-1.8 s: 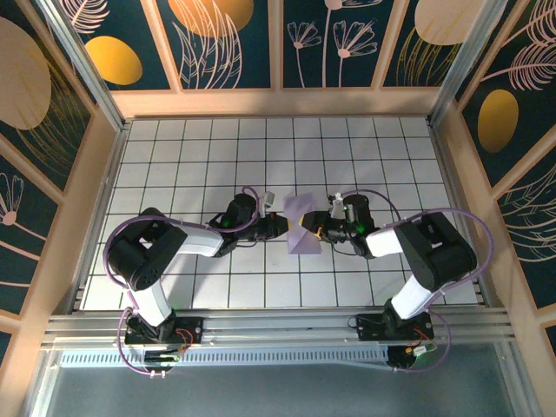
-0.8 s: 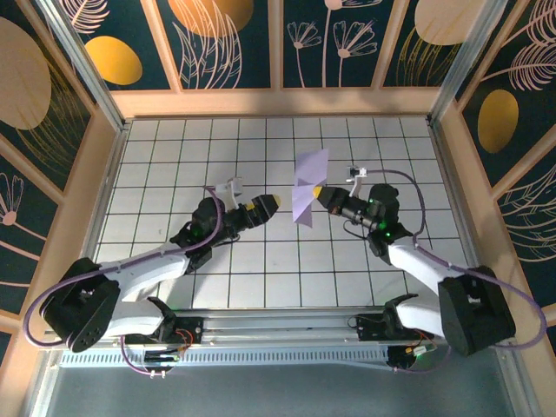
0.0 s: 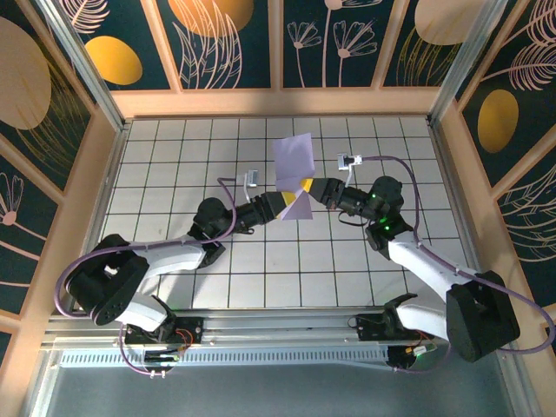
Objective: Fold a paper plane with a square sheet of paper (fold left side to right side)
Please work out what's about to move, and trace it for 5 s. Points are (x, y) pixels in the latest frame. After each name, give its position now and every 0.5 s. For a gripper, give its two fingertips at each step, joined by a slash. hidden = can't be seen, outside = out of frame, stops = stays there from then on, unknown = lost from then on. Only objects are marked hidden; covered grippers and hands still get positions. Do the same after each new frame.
purple paper sheet: (294, 176) hidden hidden hidden (280, 231) stops
robot's left gripper: (293, 199)/(294, 197) (291, 196)/(291, 196) (282, 205)/(282, 205) (269, 231)/(269, 231) (287, 244)/(302, 246) (276, 221)/(292, 217) (256, 224)/(268, 216) (254, 229)/(267, 221) (259, 237)/(268, 232) (265, 237)/(273, 233) (264, 236)/(274, 232)
robot's right gripper: (302, 182)/(302, 182) (310, 182)/(314, 182) (342, 192)/(361, 195) (356, 193)/(380, 198) (356, 196)/(378, 200) (336, 211)/(342, 213) (304, 237)/(304, 237) (296, 236)/(296, 236) stops

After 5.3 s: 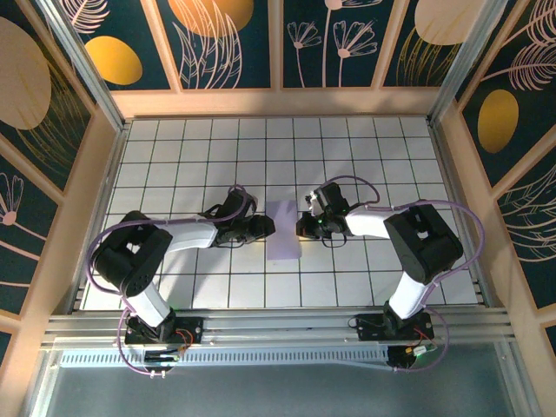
robot's left gripper: (264, 233)/(273, 229) (265, 234)/(274, 230) (266, 230)/(275, 227) (266, 238)/(276, 235) (266, 238)/(277, 235) (266, 238)/(277, 235) (266, 238)/(277, 235) (266, 238)/(277, 235) (266, 239)/(276, 236) (269, 241)/(280, 238) (273, 240)/(277, 239)
robot's right gripper: (297, 232)/(297, 232) (297, 232)/(298, 232) (298, 232)/(298, 232) (298, 232)/(298, 232) (299, 231)/(299, 231) (303, 240)/(303, 240) stops

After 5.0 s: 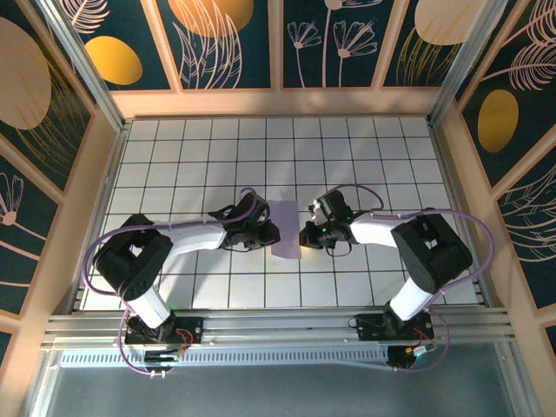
robot's left gripper: (273, 240)/(277, 239) (277, 241)/(278, 241) (278, 241)/(279, 241) (278, 242)/(279, 241) (277, 242)/(280, 241) (262, 228)/(270, 223) (270, 217)/(274, 216) (283, 221)/(285, 220) stops
robot's right gripper: (300, 243)/(300, 243) (297, 226)/(307, 223) (284, 266)/(294, 251) (281, 262)/(291, 247) (280, 252)/(282, 249) (283, 251)/(283, 251) (279, 251)/(279, 251) (280, 256)/(280, 256) (288, 247)/(288, 247) (295, 243)/(295, 243) (295, 243)/(295, 242)

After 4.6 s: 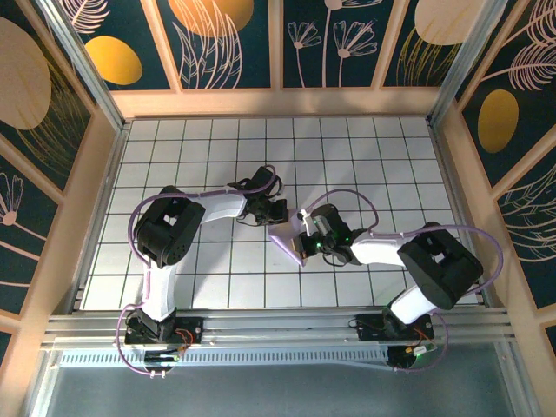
robot's left gripper: (285, 220)/(286, 220) (285, 220)/(286, 220) (285, 220)/(286, 220) (285, 220)/(286, 220) (284, 219)/(287, 219) (273, 211)/(274, 211) (287, 232)/(287, 232) (285, 238)/(285, 238) (282, 241)/(282, 241) stops
robot's right gripper: (295, 243)/(295, 243) (295, 242)/(295, 242) (296, 243)/(296, 243) (296, 242)/(296, 242) (295, 242)/(295, 242) (294, 242)/(294, 242) (294, 242)/(294, 242) (293, 242)/(293, 242) (292, 241)/(292, 241) (293, 241)/(293, 241) (298, 234)/(303, 233)

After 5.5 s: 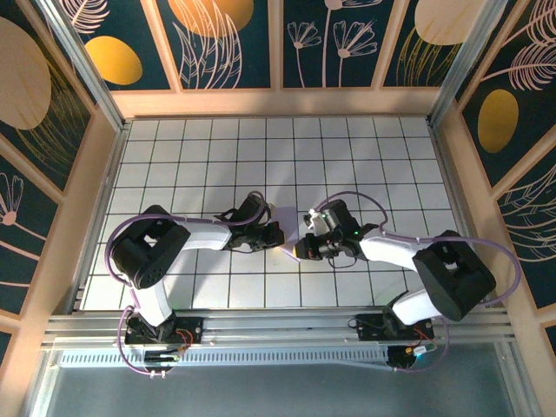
robot's left gripper: (282, 241)/(282, 241) (282, 241)/(282, 241) (282, 241)/(282, 241) (282, 241)/(282, 241) (282, 241)/(282, 241) (283, 240)/(283, 240) (282, 240)/(283, 240) (288, 245)/(289, 244) (292, 248)/(292, 248) (290, 249)/(290, 249) (279, 240)/(279, 240)
robot's right gripper: (294, 254)/(294, 254) (294, 259)/(294, 259) (294, 261)/(294, 261) (294, 263)/(294, 263) (301, 266)/(301, 266) (295, 259)/(295, 259) (297, 260)/(297, 260) (297, 259)/(297, 259) (298, 259)/(298, 259) stops

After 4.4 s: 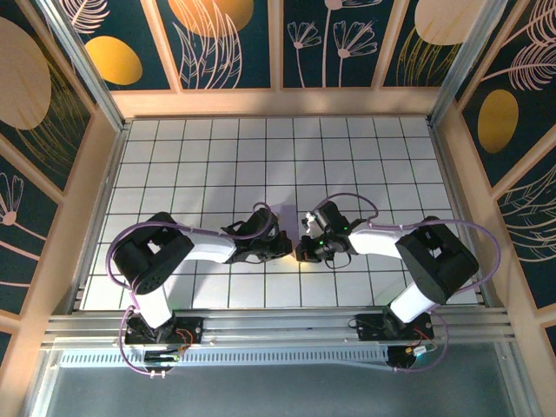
robot's left gripper: (290, 249)/(290, 249) (281, 242)/(281, 242) (269, 234)/(269, 234) (249, 225)/(249, 225) (275, 238)/(275, 238) (274, 238)/(274, 238) (275, 238)/(275, 238) (275, 238)/(275, 238) (274, 238)/(274, 238) (277, 238)/(277, 238) (276, 236)/(283, 235)
robot's right gripper: (298, 259)/(298, 259) (297, 256)/(297, 256) (297, 254)/(297, 254) (297, 254)/(297, 254) (297, 254)/(297, 254) (297, 254)/(297, 254) (294, 249)/(294, 249) (286, 247)/(286, 247) (289, 250)/(289, 250) (306, 256)/(306, 256) (302, 234)/(311, 233)

